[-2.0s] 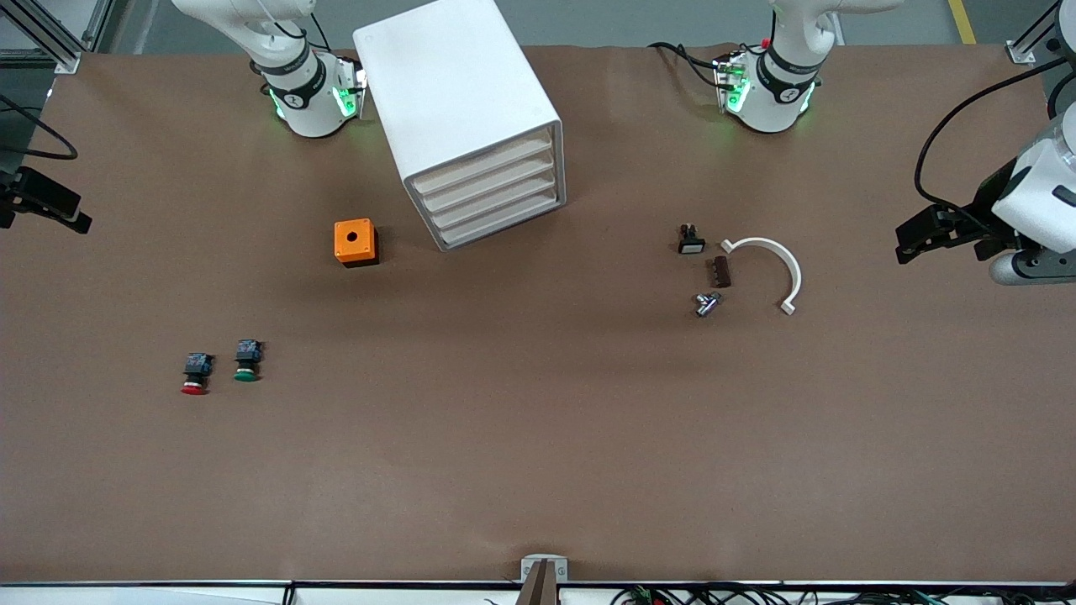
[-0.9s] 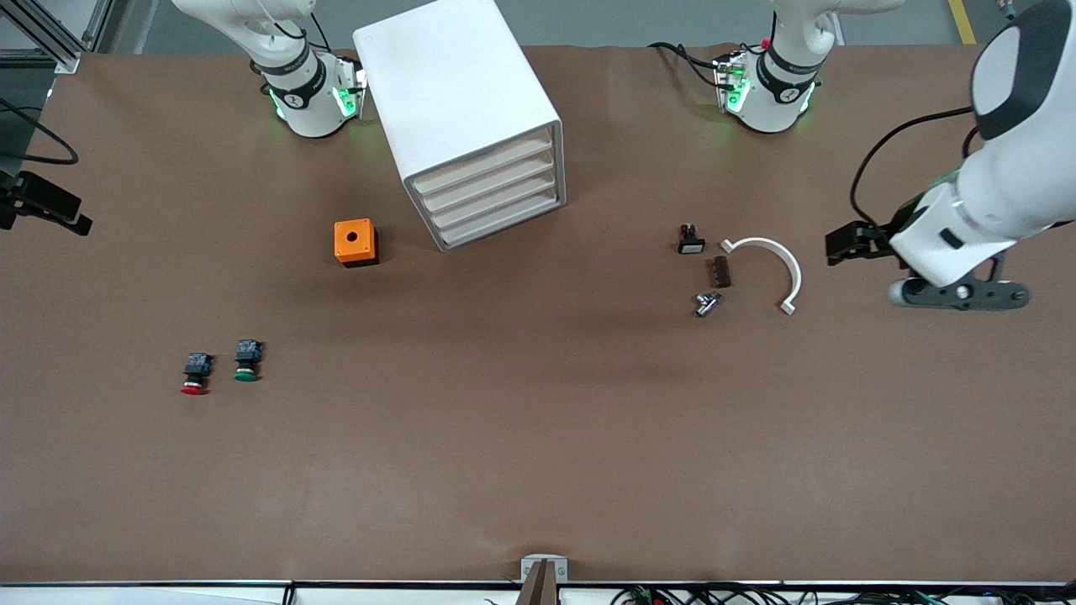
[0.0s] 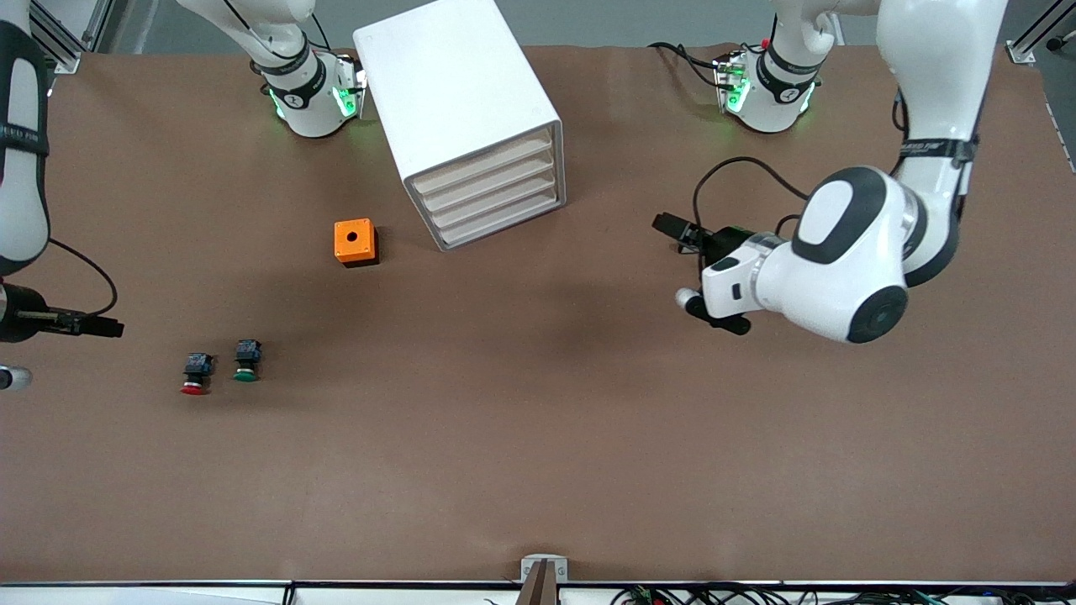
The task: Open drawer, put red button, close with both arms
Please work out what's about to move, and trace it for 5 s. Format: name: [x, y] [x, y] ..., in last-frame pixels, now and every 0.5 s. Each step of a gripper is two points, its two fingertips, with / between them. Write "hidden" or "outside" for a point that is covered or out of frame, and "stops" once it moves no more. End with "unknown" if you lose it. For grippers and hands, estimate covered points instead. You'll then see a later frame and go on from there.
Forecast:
red push button: [197, 373] [197, 373] [197, 373] [197, 373] [197, 373] [185, 376] [167, 379] [148, 383] [131, 366] [183, 330] [269, 289]
white cabinet drawer: [467, 148] [467, 148] [467, 148] [467, 148] [467, 148] [468, 149] [469, 152] [470, 154] [479, 172] [488, 188] [493, 199]
robot's left gripper: [654, 221]/[692, 241] [558, 206]/[590, 225] [524, 195]/[549, 221] [500, 186]/[518, 212] [481, 173]/[496, 198] [482, 179]/[493, 201] [479, 183]/[483, 189] [480, 187]/[482, 192] [493, 214]/[495, 219] [510, 238]/[511, 242] [515, 244]/[520, 256]
robot's right gripper: [61, 323]/[117, 330] [96, 341]/[146, 347] [127, 358]/[174, 363] [156, 362]/[199, 367] [167, 360]/[210, 365] [185, 361]/[208, 363] [187, 362]/[206, 364] [159, 375]/[179, 377] [120, 357]/[144, 358] [162, 306]/[188, 311] [251, 265]/[273, 279]

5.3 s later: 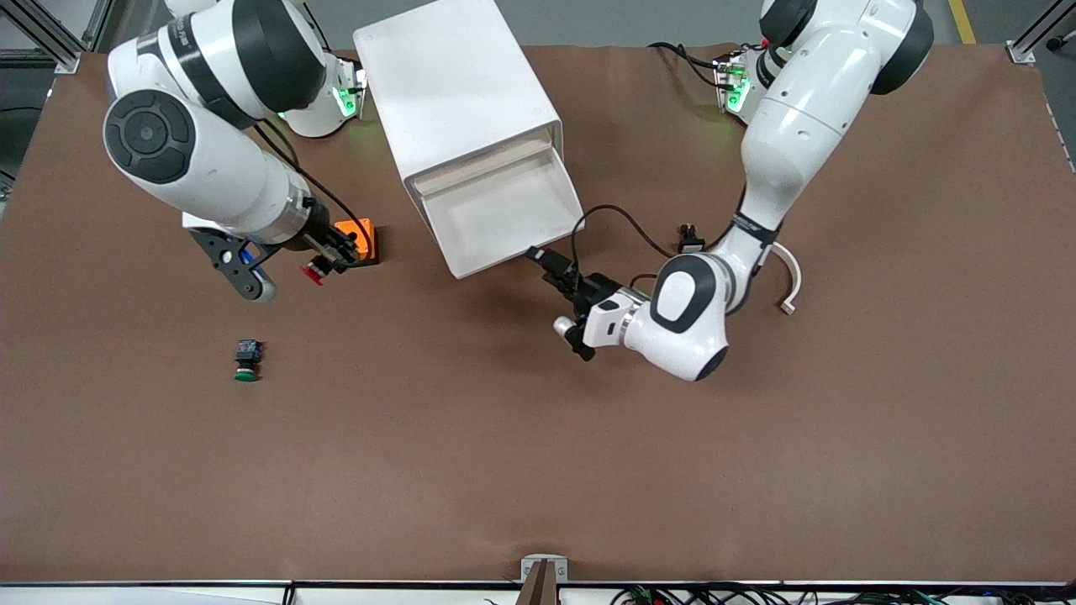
red push button: [323, 264] [376, 251] [429, 238] [481, 225] [488, 229] [494, 233] [496, 234] [496, 234] [496, 234] hidden hidden
white cabinet drawer: [496, 205] [496, 205] [496, 205] [496, 205] [496, 205] [496, 205] [496, 205] [496, 205] [496, 205] [491, 195] [481, 175]
robot's left gripper: [528, 253]/[544, 273] [610, 292]/[634, 315] [661, 311]/[696, 335] [714, 325]/[759, 349] [714, 334]/[767, 337] [666, 325]/[715, 307] [610, 311]/[657, 291] [558, 311]/[603, 292] [516, 291]/[559, 274] [482, 263]/[526, 247] [451, 220]/[495, 207]
robot's right gripper: [335, 237]/[352, 255] [414, 210]/[425, 232] [468, 214]/[476, 234] [496, 209]/[503, 228] [503, 215]/[509, 235] [508, 214]/[516, 234] [508, 201]/[521, 237] [451, 148]/[469, 202] [305, 125]/[339, 178] [149, 164]/[195, 199] [72, 192]/[131, 216]

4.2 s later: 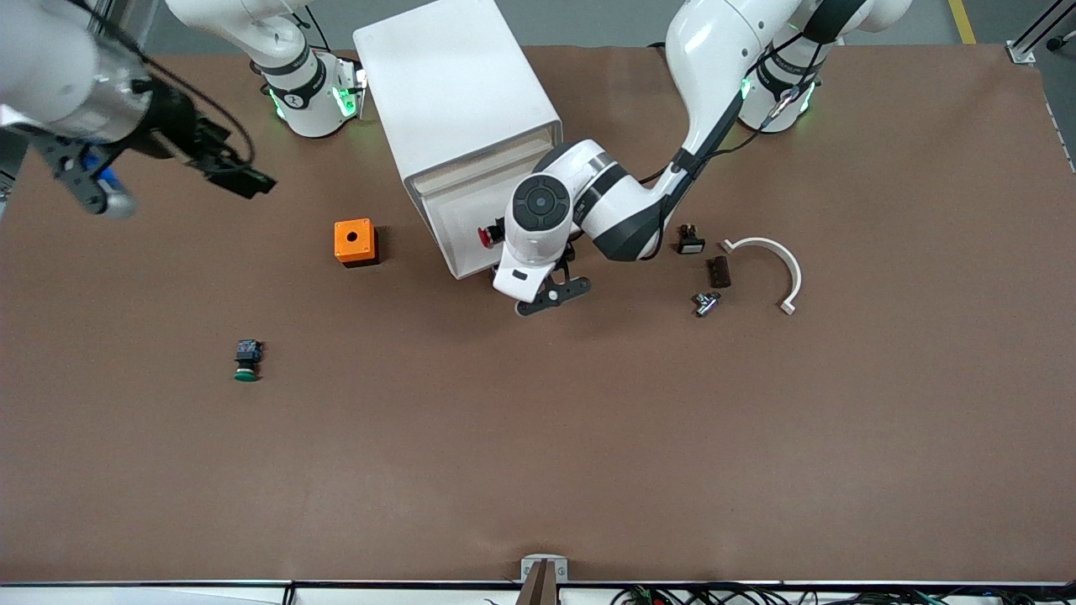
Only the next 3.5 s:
white cabinet drawer: [496, 205] [486, 185] [476, 166] [469, 151] stops
robot's left gripper: [505, 282]/[549, 265] [467, 243]/[510, 228] [445, 211]/[488, 197] [448, 218]/[492, 206] [552, 307]/[602, 307] [684, 334]/[739, 344] [838, 316]/[905, 324] [920, 254]/[995, 254]
robot's right gripper: [227, 139]/[269, 184] [94, 180]/[148, 208] [55, 200]/[116, 224] [15, 217]/[82, 232] [9, 237]/[78, 245] outside/[66, 240] stops

